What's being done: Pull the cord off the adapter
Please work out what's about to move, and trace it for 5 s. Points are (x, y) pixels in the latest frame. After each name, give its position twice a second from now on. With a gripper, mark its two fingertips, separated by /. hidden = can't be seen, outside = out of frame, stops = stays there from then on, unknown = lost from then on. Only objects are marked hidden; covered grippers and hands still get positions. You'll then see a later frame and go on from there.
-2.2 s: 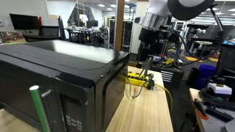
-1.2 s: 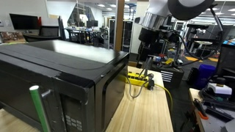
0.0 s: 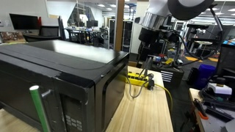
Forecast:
robot gripper: (139, 67)/(138, 62) (140, 63)/(140, 58) (141, 57)/(142, 54) (142, 54)/(142, 51) (142, 52)/(143, 49) (142, 53)/(143, 50) (142, 58)/(143, 55) (141, 62)/(142, 60) (142, 66)/(143, 63) (144, 69)/(145, 66) (145, 70)/(145, 67)

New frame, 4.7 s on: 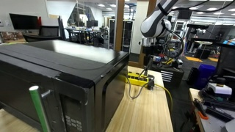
robot gripper: (145, 70)/(145, 67) (145, 71)/(145, 67) (145, 71)/(145, 68) (145, 74)/(145, 70) (144, 75)/(144, 72) (143, 76)/(144, 72) (143, 75)/(144, 71) (143, 75)/(144, 71) (144, 74)/(145, 72) stops

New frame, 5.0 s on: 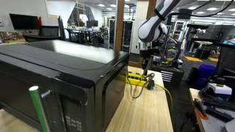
grey power cord with plug: (142, 79) (142, 79) (142, 79) (142, 79) (142, 76) (141, 74) (140, 73) (140, 72) (136, 72) (131, 84) (132, 85)
robot gripper: (145, 74)/(145, 72) (145, 73)/(145, 72) (145, 73)/(145, 71) (145, 72)/(145, 70) (145, 67)/(145, 65) (143, 63)/(144, 62) (141, 63)/(142, 61) (139, 62)/(140, 60) (130, 54)/(131, 52) (116, 32)/(117, 29) (116, 24)/(115, 20)

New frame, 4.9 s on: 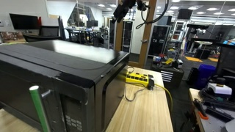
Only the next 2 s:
robot gripper: (113, 23)/(113, 19) (130, 28)/(127, 24) (140, 34)/(136, 32) (141, 39)/(138, 35) (143, 43)/(139, 38)

